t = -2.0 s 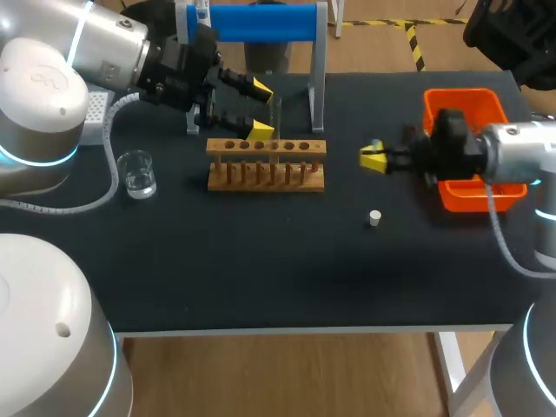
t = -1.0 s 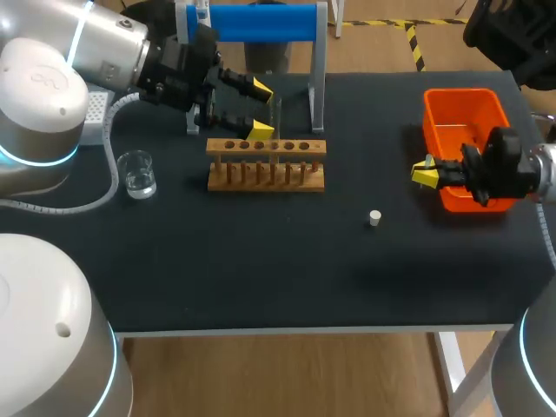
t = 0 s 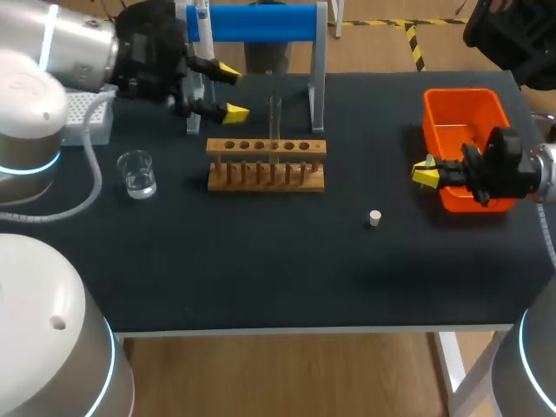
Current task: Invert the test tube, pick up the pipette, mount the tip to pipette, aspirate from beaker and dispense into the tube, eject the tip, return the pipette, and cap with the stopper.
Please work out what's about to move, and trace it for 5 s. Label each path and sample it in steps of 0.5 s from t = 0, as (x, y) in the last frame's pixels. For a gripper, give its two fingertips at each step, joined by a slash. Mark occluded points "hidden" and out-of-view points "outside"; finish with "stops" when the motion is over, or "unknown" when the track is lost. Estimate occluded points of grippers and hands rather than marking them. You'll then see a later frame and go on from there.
robot's left gripper: (238, 79)/(246, 110) (197, 56)/(217, 86) (188, 41)/(221, 64) (185, 39)/(225, 52) (184, 39)/(226, 46) (184, 37)/(226, 41) (185, 28)/(220, 30) (190, 26)/(220, 28) (193, 24)/(217, 26) (196, 20)/(215, 22) (198, 20)/(216, 21)

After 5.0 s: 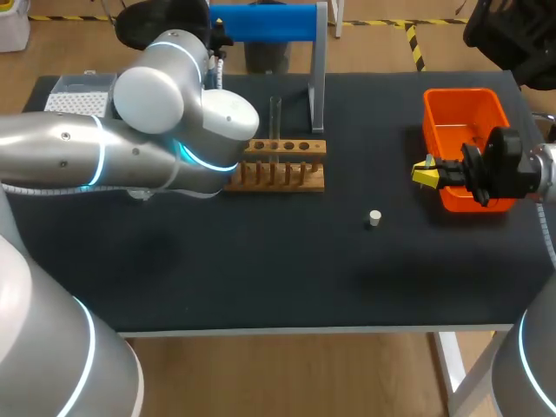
white and blue pipette: (206, 45) (206, 45) (206, 45) (206, 45) hidden hidden hidden hidden hidden (211, 29) (210, 18)
robot's left gripper: (198, 20)/(216, 21) (198, 21)/(214, 22) (198, 23)/(214, 23) (199, 24)/(214, 24) (198, 24)/(214, 24) (200, 24)/(211, 24) (197, 5)/(208, 6) outside outside outside/(227, 3) outside

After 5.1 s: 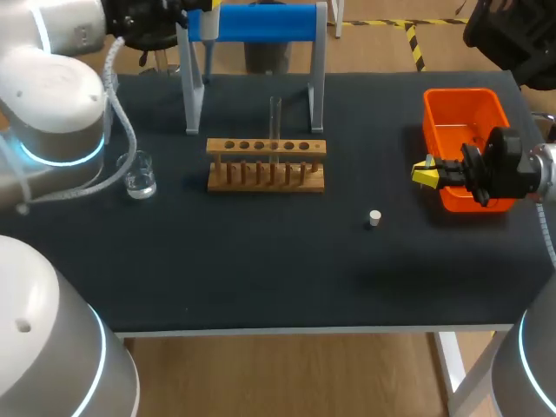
white and blue pipette: (209, 15) (225, 26) (259, 35) (290, 50) (301, 57) stops
translucent blue pipette tip: (427, 169) (427, 169) (427, 169) (427, 169) (427, 169) (427, 169) (427, 169) (427, 169) (427, 169) (421, 169) (386, 167)
robot's left gripper: outside outside/(239, 2) outside/(275, 8) (303, 11)/(307, 21) (316, 18)/(320, 28) stops
robot's right gripper: (411, 174)/(410, 172) (411, 174)/(410, 172) (411, 174)/(410, 172) (411, 174)/(410, 172) (411, 174)/(410, 172) (411, 174)/(410, 172) (411, 174)/(410, 172) (411, 174)/(410, 172) (411, 174)/(410, 172) (408, 174)/(408, 171) (369, 172)/(368, 169)

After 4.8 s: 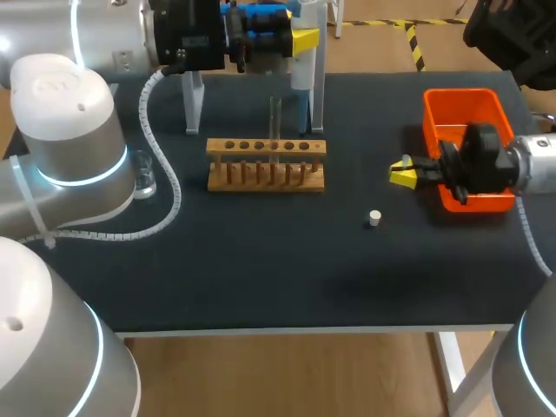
translucent blue pipette tip: (403, 169) (361, 163) (336, 161) (316, 158) (306, 156) (302, 155) (301, 153) (301, 151) stops
robot's right gripper: (388, 175)/(387, 173) (347, 169)/(346, 167) (321, 168)/(320, 165) (299, 164)/(299, 161) (290, 164)/(289, 161) (286, 163)/(285, 160) (285, 161)/(284, 158) (285, 157)/(284, 155) stops

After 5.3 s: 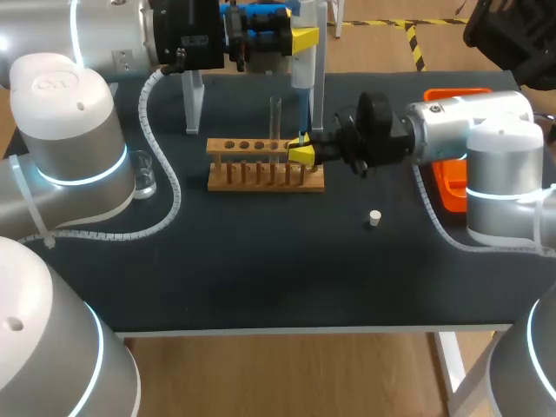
white and blue pipette: (303, 57) (304, 57) (304, 57) (304, 56) (304, 52) (304, 55) (303, 59) (303, 59) (303, 59) (281, 60) (224, 63)
translucent blue pipette tip: (301, 148) (302, 147) (303, 147) (304, 146) (303, 141) (303, 143) (302, 146) (302, 146) (302, 146) (281, 145) (229, 143)
robot's left gripper: (316, 21)/(318, 31) (316, 21)/(319, 30) (316, 22)/(319, 31) (316, 21)/(319, 30) (316, 16)/(319, 25) (316, 21)/(318, 30) (315, 22)/(318, 31) (315, 22)/(318, 31) (315, 22)/(318, 31) (312, 21)/(315, 30) (245, 27)/(250, 38)
robot's right gripper: (286, 153)/(285, 151) (287, 154)/(286, 152) (288, 155)/(288, 152) (288, 153)/(288, 150) (288, 146)/(287, 143) (290, 148)/(286, 138) (319, 183)/(307, 148) (359, 200)/(348, 164) (365, 203)/(354, 165) stops

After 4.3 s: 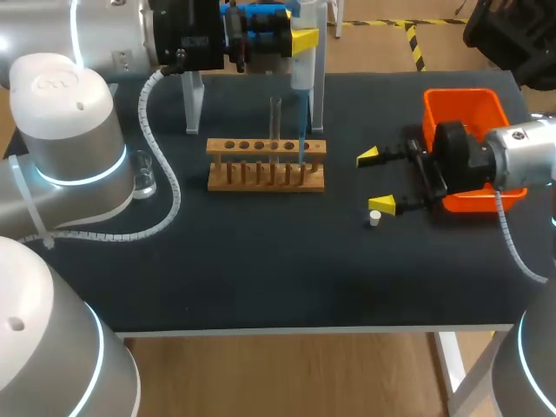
white and blue pipette: (303, 59) (247, 62) (190, 64) (141, 67) (122, 71) (114, 69) stops
translucent blue pipette tip: (302, 146) (250, 144) (197, 142) (152, 140) (137, 143) stops
robot's left gripper: (315, 22)/(318, 31) (278, 25)/(283, 35) (198, 34)/(203, 45) (140, 45)/(145, 56) (118, 52)/(123, 62) (117, 46)/(122, 56) stops
robot's right gripper: (365, 203)/(354, 165) (365, 203)/(354, 165) (365, 203)/(354, 165) (365, 203)/(354, 165) (365, 203)/(354, 165) (365, 203)/(354, 165) (365, 203)/(354, 165) (365, 203)/(354, 165) (365, 203)/(354, 165) (351, 210)/(338, 170) (286, 225)/(276, 183)

